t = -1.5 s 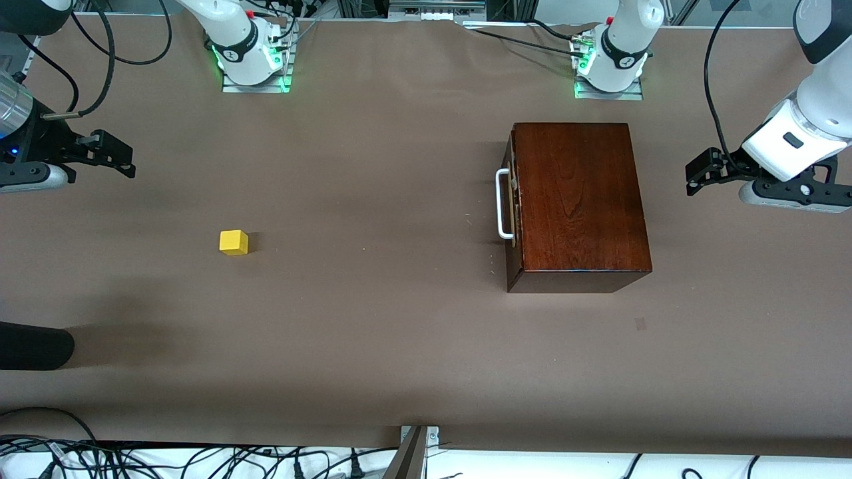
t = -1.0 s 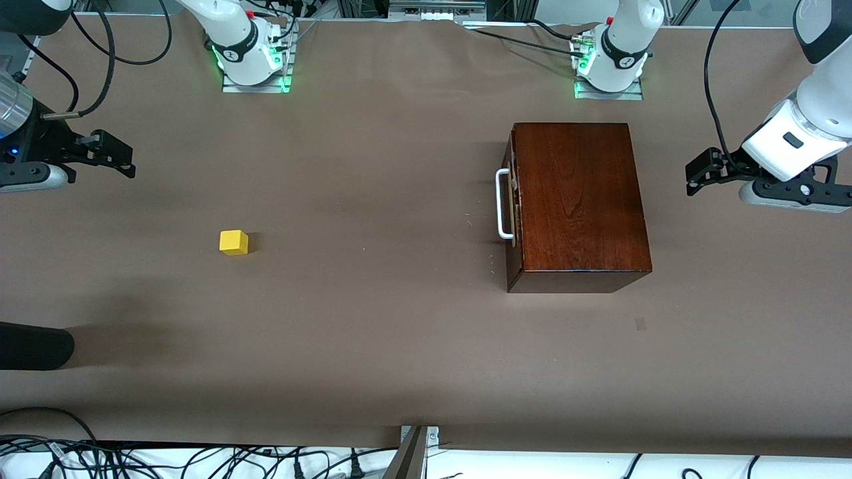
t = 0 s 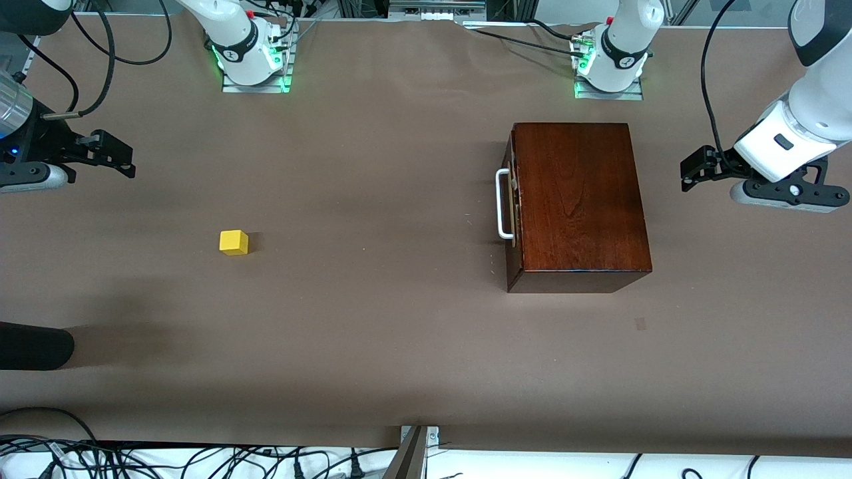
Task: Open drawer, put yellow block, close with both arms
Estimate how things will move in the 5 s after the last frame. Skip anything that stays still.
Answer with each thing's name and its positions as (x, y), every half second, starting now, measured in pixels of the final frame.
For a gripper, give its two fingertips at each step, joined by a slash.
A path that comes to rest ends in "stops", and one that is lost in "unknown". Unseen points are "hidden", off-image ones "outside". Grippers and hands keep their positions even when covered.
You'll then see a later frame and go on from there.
wooden drawer with white handle: (564, 205) (564, 205) (564, 205) (564, 205) (564, 205) (564, 205) (564, 205) (564, 205) (563, 205) (555, 205) (541, 205)
robot's left gripper: (685, 185)/(739, 192) (681, 186)/(734, 192) (646, 184)/(698, 194) (533, 193)/(583, 197) (489, 210)/(535, 212) (470, 208)/(511, 208) (472, 208)/(511, 206) (472, 215)/(510, 211) (464, 219)/(501, 215) (460, 217)/(496, 213) (436, 218)/(472, 214)
robot's right gripper: (76, 178)/(131, 173) (76, 178)/(131, 173) (76, 178)/(131, 173) (76, 178)/(130, 173) (76, 178)/(130, 173) (74, 178)/(129, 174) (75, 180)/(130, 176) (77, 185)/(132, 181) (82, 190)/(136, 186) (101, 205)/(151, 201) (114, 212)/(162, 208)

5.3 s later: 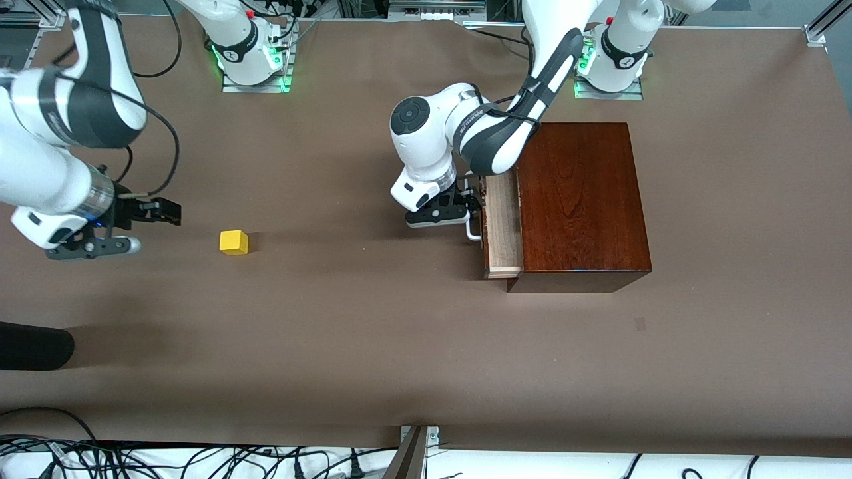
yellow block: (233, 242) (233, 242) (233, 242) (233, 242) (233, 243) (242, 247) (284, 247) (368, 224) (441, 188) (472, 160) (475, 173)
wooden drawer with white handle: (534, 205) (518, 205) (510, 205) stops
robot's left gripper: (432, 220)/(469, 216) (412, 215)/(449, 212) (411, 212)/(448, 209) (434, 195)/(475, 193) (526, 197)/(577, 201) (618, 191)/(675, 196) (666, 197)/(719, 207) (687, 204)/(740, 212) stops
robot's right gripper: (132, 225)/(177, 221) (174, 251)/(212, 248) (202, 250)/(238, 249) (210, 244)/(244, 243) (219, 245)/(244, 244) (224, 253)/(244, 251) (265, 253)/(287, 246) (358, 229)/(378, 213) (440, 192)/(451, 173) (474, 166)/(479, 147) (483, 184)/(485, 165)

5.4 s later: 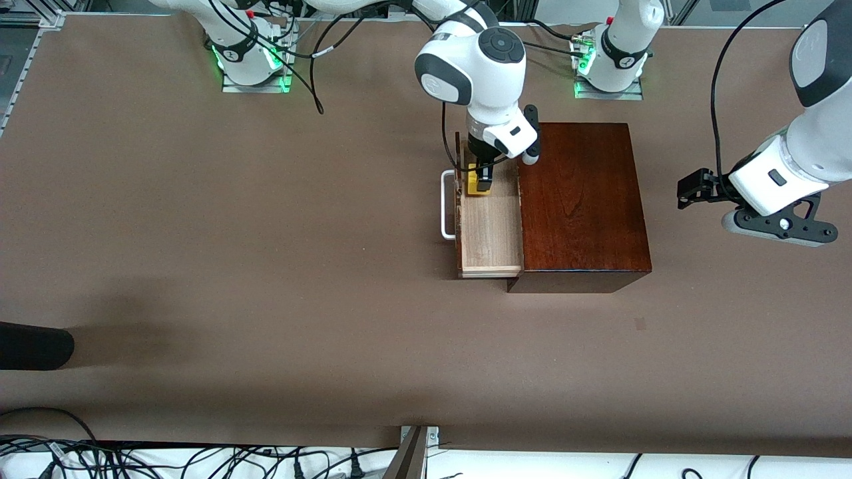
robot's left gripper: (682, 203)/(735, 212) (682, 203)/(735, 212) (682, 203)/(735, 212) (681, 202)/(734, 212) (659, 189)/(710, 202) (542, 130)/(582, 159) (428, 135)/(458, 170) (404, 148)/(424, 188) (416, 168)/(418, 207) (411, 184)/(407, 219) (432, 174)/(430, 209)
robot's right gripper: (481, 190)/(481, 171) (479, 195)/(478, 176) (478, 199)/(477, 176) (476, 194)/(480, 159) (369, 207)/(393, 166) (198, 222)/(248, 185) (124, 200)/(179, 175) (93, 186)/(145, 167) (92, 182)/(143, 164) stops

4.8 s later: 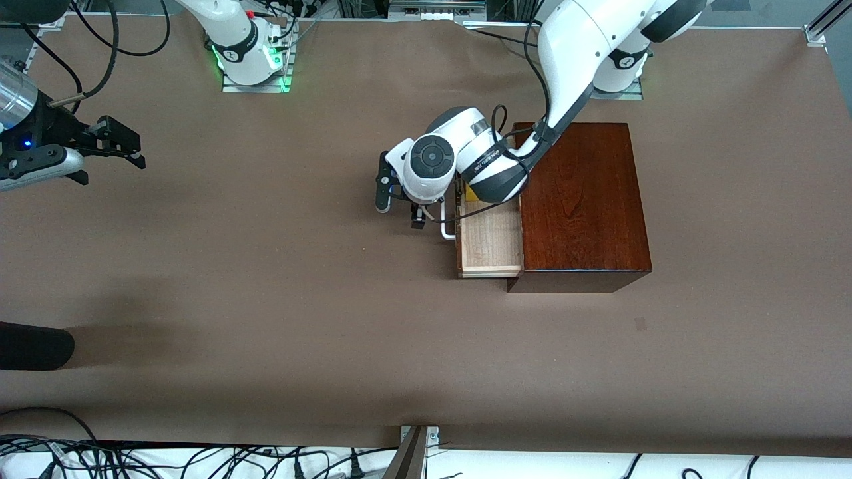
yellow block: (477, 186) (482, 186) (497, 186) hidden hidden hidden hidden hidden hidden hidden hidden
wooden drawer with white handle: (510, 205) (516, 205) (537, 205) (554, 205) (563, 205) stops
robot's left gripper: (420, 182)/(417, 217) (442, 171)/(440, 207) (471, 170)/(470, 207) (483, 174)/(484, 211) (492, 175)/(493, 212) (495, 174)/(497, 211) (479, 179)/(491, 216) (527, 202)/(553, 240) (627, 240)/(666, 279) (652, 235)/(695, 273) (669, 228)/(721, 255)

